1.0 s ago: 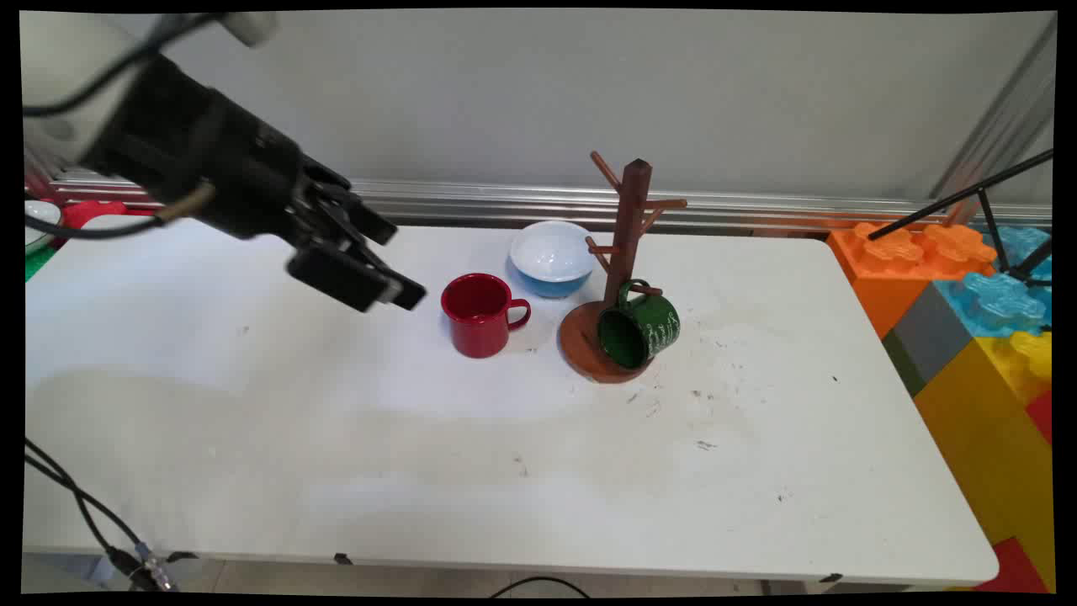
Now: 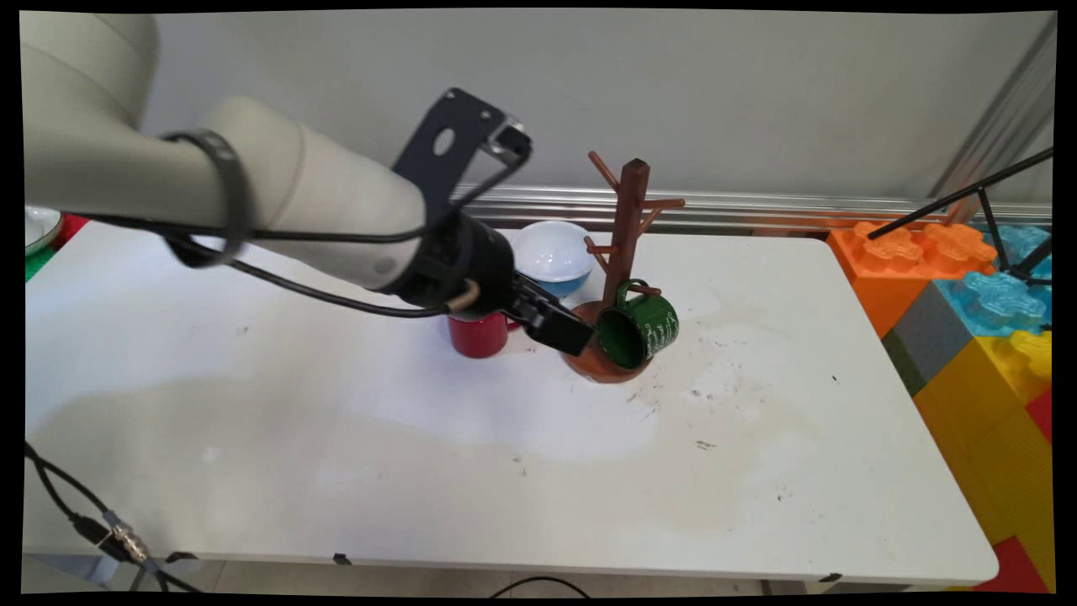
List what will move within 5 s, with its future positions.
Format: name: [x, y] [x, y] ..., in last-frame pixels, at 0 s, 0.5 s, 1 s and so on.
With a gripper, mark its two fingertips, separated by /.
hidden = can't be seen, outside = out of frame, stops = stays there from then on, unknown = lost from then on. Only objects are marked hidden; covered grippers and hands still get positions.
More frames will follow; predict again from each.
green mug with white lettering: [640, 328] [640, 328] [640, 328] [640, 328] [640, 328] [640, 328] [640, 328] [640, 328] [641, 328] [653, 324] [664, 325]
black robot gripper: [587, 340]/[574, 313] [628, 353]/[610, 321] [646, 359]/[624, 324] [655, 366]/[633, 328] [665, 371]/[639, 330] [674, 373]/[645, 331] [681, 375]/[648, 331] [686, 375]/[650, 331] [688, 366]/[651, 332] [682, 361]/[665, 342] [695, 361]/[676, 343]

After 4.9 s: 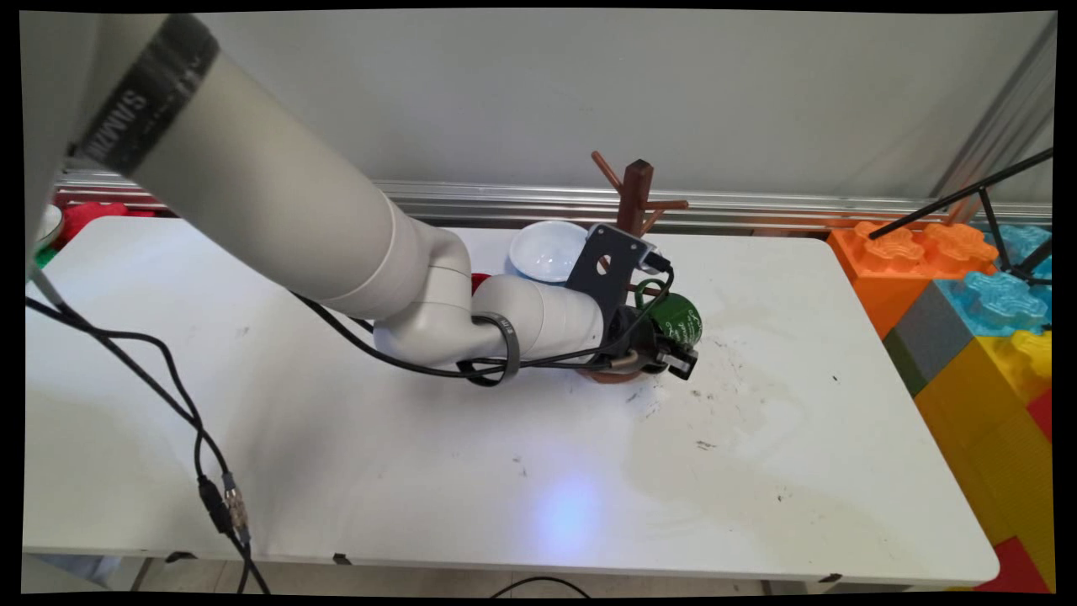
green mug with white lettering: [663, 325] [671, 322] [683, 317] [686, 314] [667, 306] [631, 302] [582, 310] [532, 318] [494, 338] [484, 360] [491, 381]
black robot gripper: [693, 362]/[675, 343] [704, 356]/[685, 338] [714, 352]/[697, 334] [712, 352]/[696, 333] [686, 348]/[673, 329] [643, 346]/[633, 327] [589, 353]/[579, 334] [534, 360]/[525, 341] [490, 378]/[489, 361] [479, 397]/[480, 380] [490, 416]/[490, 399]

